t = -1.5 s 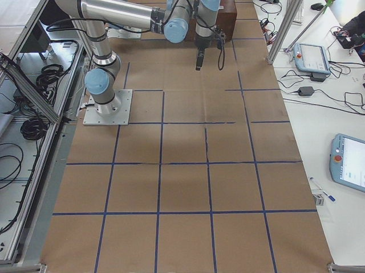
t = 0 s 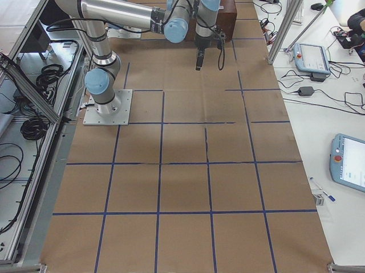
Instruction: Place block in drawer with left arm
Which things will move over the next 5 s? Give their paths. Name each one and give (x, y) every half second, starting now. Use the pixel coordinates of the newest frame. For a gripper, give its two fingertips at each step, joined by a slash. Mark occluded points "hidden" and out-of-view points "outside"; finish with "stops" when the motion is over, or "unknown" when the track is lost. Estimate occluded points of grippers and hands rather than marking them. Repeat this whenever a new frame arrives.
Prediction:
robot's left gripper: outside/(190, 2) outside/(190, 2) outside outside outside outside outside outside outside stops

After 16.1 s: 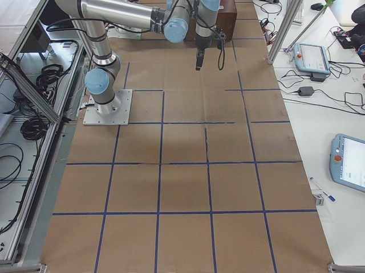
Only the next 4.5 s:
robot's left gripper: outside outside outside outside stops

